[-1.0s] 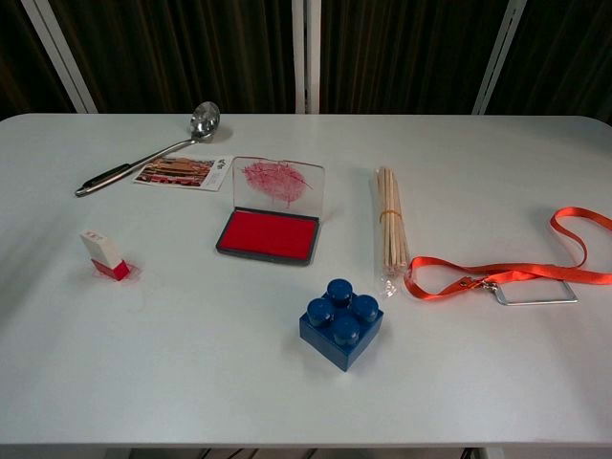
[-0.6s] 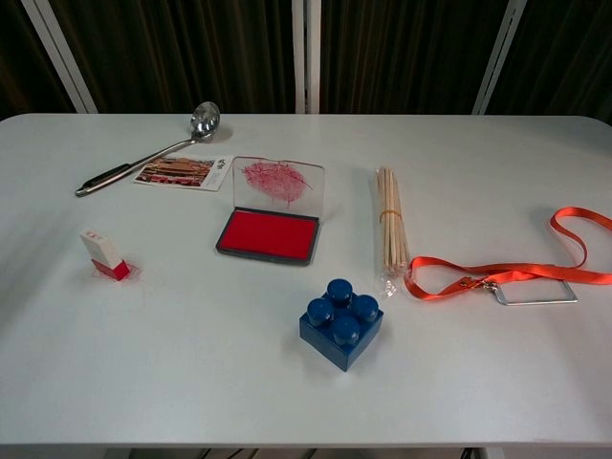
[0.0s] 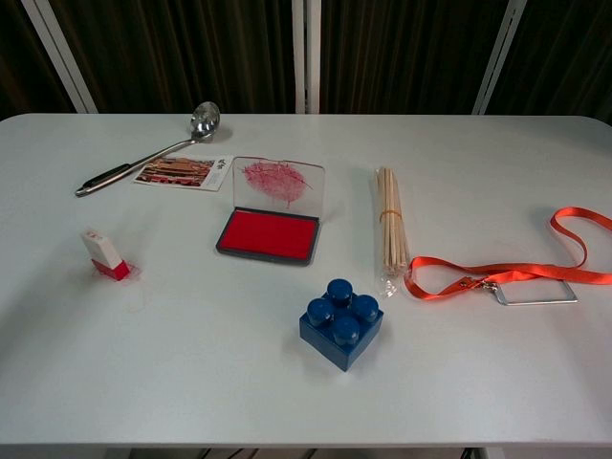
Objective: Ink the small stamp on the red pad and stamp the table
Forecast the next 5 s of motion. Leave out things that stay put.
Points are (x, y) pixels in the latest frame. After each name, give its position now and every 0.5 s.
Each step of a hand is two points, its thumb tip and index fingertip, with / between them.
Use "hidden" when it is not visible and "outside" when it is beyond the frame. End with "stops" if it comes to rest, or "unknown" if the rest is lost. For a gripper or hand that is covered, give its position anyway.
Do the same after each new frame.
small white and red stamp: (105, 254) (105, 254) (105, 254) (105, 254) (105, 254) (104, 253) (120, 224) (225, 181) (274, 206) (269, 218) (256, 211)
five-fingered robot hand: outside (62, 247)/(123, 188) (76, 261)/(115, 225) (98, 262)/(120, 245) (101, 261)/(115, 249) (103, 260)/(113, 249) (121, 231)/(129, 216) (228, 186)/(236, 173) (277, 212)/(284, 198) (272, 225)/(280, 212) (259, 218)/(267, 205)

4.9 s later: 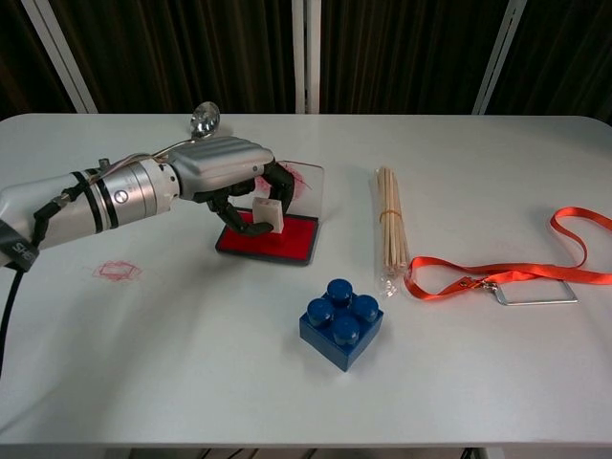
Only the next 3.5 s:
small white and red stamp: (269, 220) (204, 176) (108, 235) (97, 247) (101, 254) stops
five-fingered robot hand: (272, 227)/(280, 214) (207, 182)/(216, 168) (111, 241)/(119, 227) (100, 253)/(108, 240) (104, 260)/(111, 247) (101, 259)/(116, 247) (98, 257)/(120, 242) (61, 222)/(89, 188)

